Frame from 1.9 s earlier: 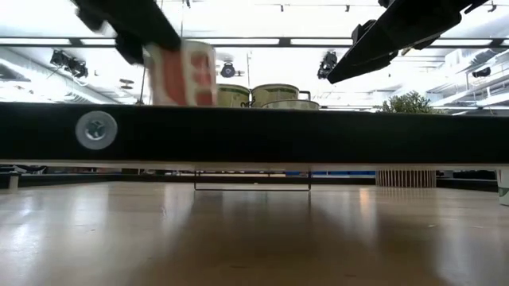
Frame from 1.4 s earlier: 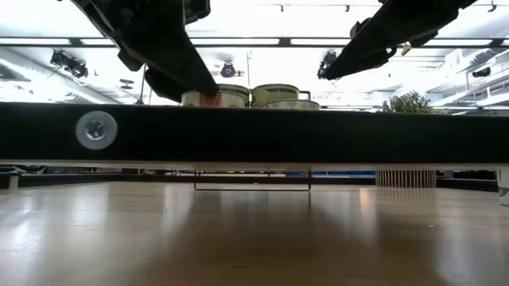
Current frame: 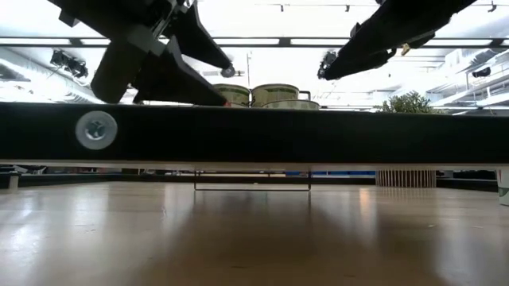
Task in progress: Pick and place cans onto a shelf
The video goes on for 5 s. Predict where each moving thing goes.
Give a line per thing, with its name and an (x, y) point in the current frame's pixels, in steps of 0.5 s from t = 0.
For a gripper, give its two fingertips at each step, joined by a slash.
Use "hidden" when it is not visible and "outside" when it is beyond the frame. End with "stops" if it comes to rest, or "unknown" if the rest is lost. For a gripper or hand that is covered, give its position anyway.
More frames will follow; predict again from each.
white and green vegetable can: (507, 176) (507, 176) (507, 176) (507, 176) (507, 176) (500, 142) (441, 80) (359, 71) (332, 88) (333, 92) (333, 93)
robot's left gripper: (228, 66)/(223, 103) (230, 50)/(230, 82) (229, 50)/(231, 79) (231, 52)/(231, 80) (231, 52)/(231, 81) (231, 52)/(230, 81) (204, 45)/(197, 36) (144, 64)/(132, 28) (139, 62)/(124, 23) stops
robot's right gripper: (341, 61)/(326, 78) (321, 107)/(322, 110) (314, 101)/(317, 105) (451, 133)/(419, 141) outside/(490, 159) outside (449, 97)/(416, 110) (356, 90)/(339, 108) (340, 104)/(324, 119) (382, 54)/(360, 62) (485, 121)/(452, 122)

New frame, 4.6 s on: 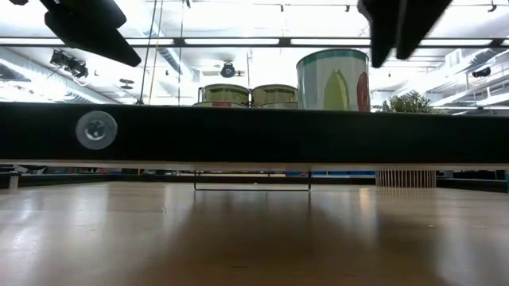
white and green vegetable can: (333, 93) (333, 93) (333, 93) (333, 93) (325, 92) (320, 92) (318, 92) (316, 92) stops
teal tuna can: (507, 180) (507, 180) (507, 180) hidden (489, 81) (446, 52) (413, 55) (405, 86) (396, 105) stops
robot's left gripper: (139, 63)/(124, 24) (139, 63)/(124, 26) (143, 68)/(132, 34) (142, 70)/(130, 35) (142, 70)/(130, 35) (144, 71)/(133, 38) (144, 71)/(132, 40) (143, 72)/(130, 42) (135, 78)/(116, 45) (144, 96)/(136, 92) (149, 86)/(149, 86)
robot's right gripper: (402, 60)/(377, 67) (507, 137)/(475, 135) outside/(503, 173) outside outside/(483, 149) (464, 37)/(433, 74) (396, 38)/(383, 89) (387, 69)/(386, 118) (389, 31)/(383, 94) (395, 34)/(381, 74) (420, 71)/(407, 105)

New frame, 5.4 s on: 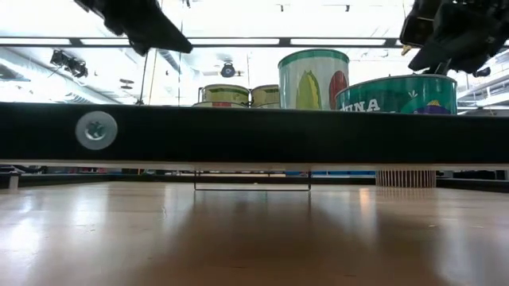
robot's left gripper: (191, 49)/(191, 49) (174, 26)/(174, 26) (155, 37)/(155, 37) (144, 26)/(144, 26) (129, 18)/(129, 18) (134, 37)/(133, 35) (135, 47)/(134, 44) stops
robot's right gripper: (409, 69)/(395, 107) (397, 36)/(380, 68) (404, 17)/(390, 44) (399, 24)/(389, 49) (394, 32)/(389, 56) (384, 63)/(387, 87) stops

